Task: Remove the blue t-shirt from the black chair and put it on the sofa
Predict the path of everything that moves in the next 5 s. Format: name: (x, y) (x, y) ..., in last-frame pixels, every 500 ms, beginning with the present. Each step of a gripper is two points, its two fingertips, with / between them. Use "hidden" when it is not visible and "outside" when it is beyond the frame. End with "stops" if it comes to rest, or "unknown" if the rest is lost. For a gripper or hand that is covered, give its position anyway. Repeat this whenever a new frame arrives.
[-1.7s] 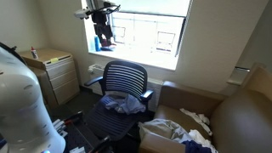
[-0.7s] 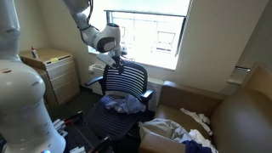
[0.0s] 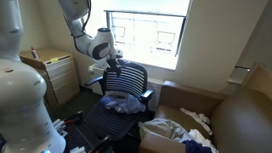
robot gripper: (118, 76)/(122, 72) (117, 80)/(122, 77) (118, 87)/(124, 84) (124, 96)/(130, 93) (121, 102)/(128, 99) (117, 106)/(125, 105) (116, 110)/(124, 108) (116, 110)/(124, 109) (117, 111)/(125, 109) (115, 107)/(123, 106) (115, 109)/(123, 107)

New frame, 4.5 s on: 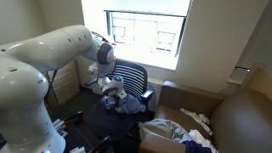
light blue t-shirt: (126, 105) (126, 105) (126, 105) (126, 105) (126, 104) (125, 101) (126, 92) (133, 72) (147, 51) (165, 57) (184, 62)
robot gripper: (115, 107)/(123, 106) (115, 109)/(123, 108) (116, 109)/(122, 108) (119, 108)/(121, 108) (121, 106)/(122, 106) (122, 96)/(124, 95) (127, 76)/(129, 76) (137, 50)/(139, 50) (151, 26)/(152, 26) (166, 26)/(167, 25) (181, 26)/(182, 25)

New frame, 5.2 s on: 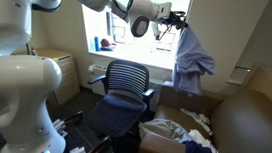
light blue t-shirt: (191, 65) (176, 67) (199, 90) (187, 81) (192, 87) (199, 93) (203, 100) (192, 110) (181, 119) (178, 123) (176, 125)
robot gripper: (187, 26)/(187, 25) (190, 38)/(191, 37) (198, 50)/(200, 48) (195, 54)/(197, 52) (197, 53)/(199, 51) (200, 51)/(201, 49) (201, 52)/(202, 50) (195, 66)/(197, 64) (190, 80)/(191, 78) (187, 85)/(189, 83) (187, 85)/(189, 83)

